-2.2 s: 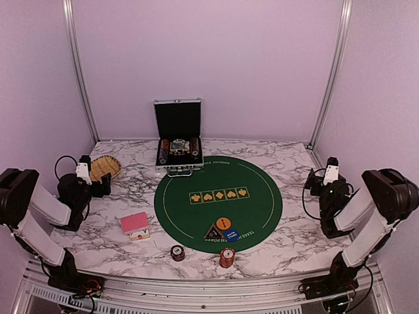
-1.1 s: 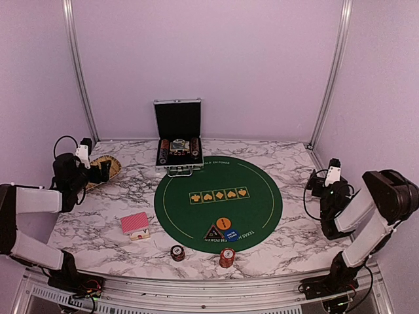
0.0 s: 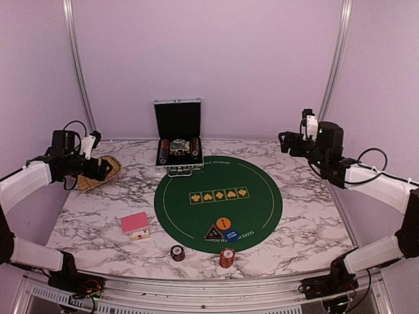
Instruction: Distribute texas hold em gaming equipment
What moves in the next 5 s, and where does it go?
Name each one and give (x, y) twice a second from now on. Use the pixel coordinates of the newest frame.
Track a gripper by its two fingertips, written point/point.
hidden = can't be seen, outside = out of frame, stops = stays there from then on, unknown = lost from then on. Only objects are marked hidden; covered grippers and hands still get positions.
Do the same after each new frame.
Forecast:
black triangular all-in marker: (213, 234) (213, 234) (213, 234) (213, 234) (212, 233) (211, 232) (208, 230) (196, 224) (177, 212) (167, 205) (167, 205)
robot's right gripper: (279, 135)/(299, 137) (210, 198)/(227, 188) (204, 231)/(216, 221) (207, 239)/(218, 229) (212, 244)/(223, 233) (211, 240)/(219, 232) (210, 239)/(216, 232) (200, 232)/(206, 227) (179, 217)/(184, 213) (170, 211)/(177, 206) (192, 202)/(210, 191)

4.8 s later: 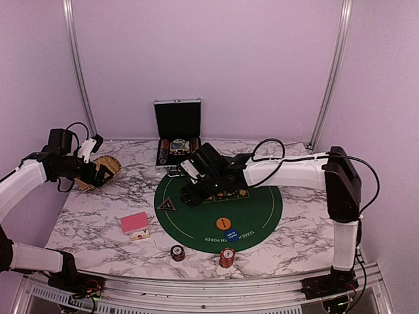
orange big blind button: (223, 223) (223, 223) (223, 223) hidden (221, 224) (221, 224) hidden hidden hidden (228, 215) hidden
robot's right gripper: (182, 200)/(198, 189) (215, 226)/(236, 212) (216, 226)/(233, 215) (217, 229)/(230, 220) (220, 222)/(229, 216) (216, 219)/(231, 210) (217, 229)/(230, 219) (218, 228)/(229, 220) (219, 218)/(229, 210) (221, 205)/(235, 196) (219, 223)/(236, 214)

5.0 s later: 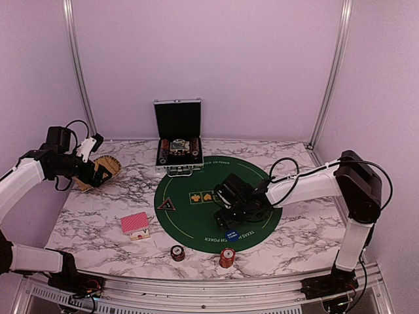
orange big blind button: hidden hidden (228, 209) hidden hidden (229, 173) hidden (229, 173) stops
blue small blind button: (231, 235) (231, 235) (231, 235) (231, 235) (231, 235) (231, 235) (231, 235) (231, 235) hidden hidden (254, 234)
robot's right gripper: (218, 223)/(236, 213) (221, 221)/(233, 215) (227, 213)/(237, 209) (227, 194)/(235, 191) (228, 177)/(235, 175) (233, 180)/(244, 177) (218, 224)/(227, 216) (220, 234)/(229, 224) (228, 236)/(237, 226) (242, 234)/(251, 227) (241, 225)/(253, 215)

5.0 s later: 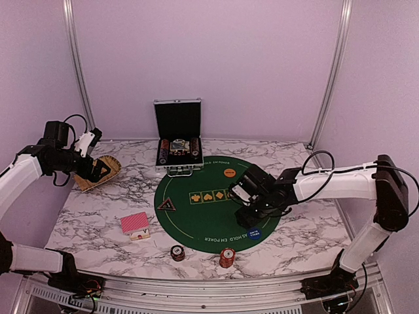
robot's right gripper: (239, 223)/(252, 213) (211, 224)/(226, 209) (215, 251)/(231, 229) (218, 260)/(230, 242) (221, 263)/(231, 247) (221, 263)/(229, 251) (221, 264)/(229, 251) (221, 263)/(229, 250) (222, 261)/(229, 250) (222, 260)/(228, 250) (215, 249)/(221, 239)

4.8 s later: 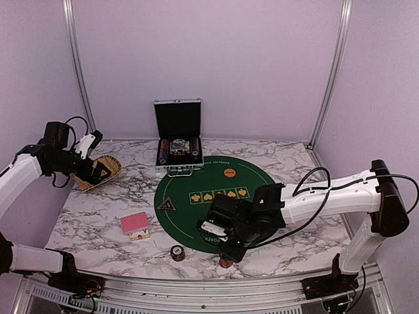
robot's right gripper: (222, 258)/(228, 248) (201, 232)/(209, 223) (175, 224)/(182, 217) (174, 220)/(182, 213) (172, 221)/(184, 211) (181, 203)/(197, 190) (213, 248)/(232, 226) (215, 260)/(233, 239) (219, 263)/(233, 245) (219, 262)/(231, 247) (222, 259)/(229, 249)

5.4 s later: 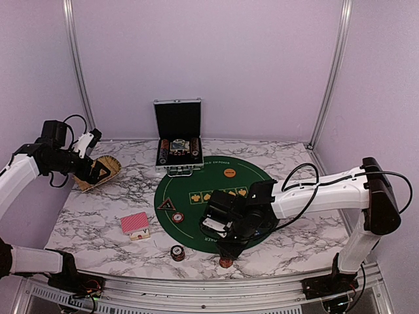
robot's right gripper: (222, 257)/(229, 248) (219, 228)/(227, 220) (233, 182)/(242, 178) (240, 176)/(248, 173) (240, 177)/(248, 175) (238, 177)/(250, 174) (237, 170)/(253, 166) (211, 227)/(231, 208) (214, 261)/(232, 238) (216, 265)/(233, 244) (217, 265)/(231, 247)

